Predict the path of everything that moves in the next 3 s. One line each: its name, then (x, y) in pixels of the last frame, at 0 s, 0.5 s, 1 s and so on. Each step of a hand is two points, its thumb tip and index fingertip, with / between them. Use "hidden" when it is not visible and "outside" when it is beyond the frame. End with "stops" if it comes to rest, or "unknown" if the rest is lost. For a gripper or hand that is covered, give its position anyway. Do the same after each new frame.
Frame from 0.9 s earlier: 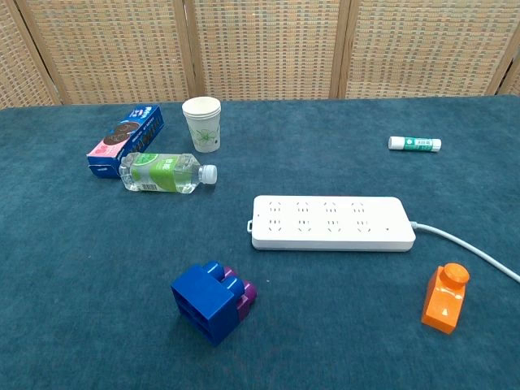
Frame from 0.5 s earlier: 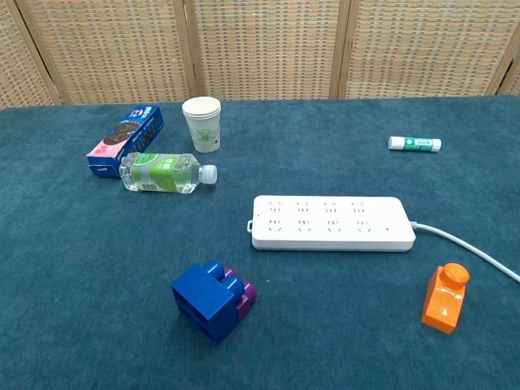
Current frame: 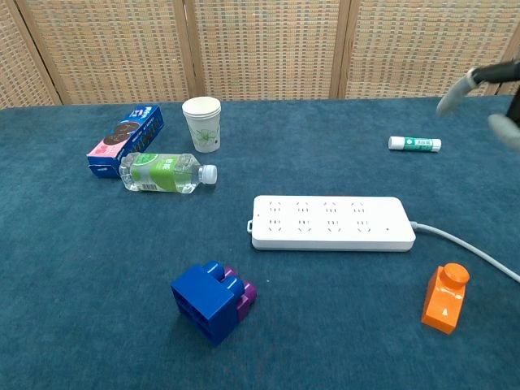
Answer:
five-fingered robot hand: (492, 119)/(440, 112) (424, 165)/(388, 181) (412, 189)/(382, 205) (409, 194)/(381, 211) (407, 199)/(381, 215) (406, 177)/(377, 194) (474, 98)/(449, 101)

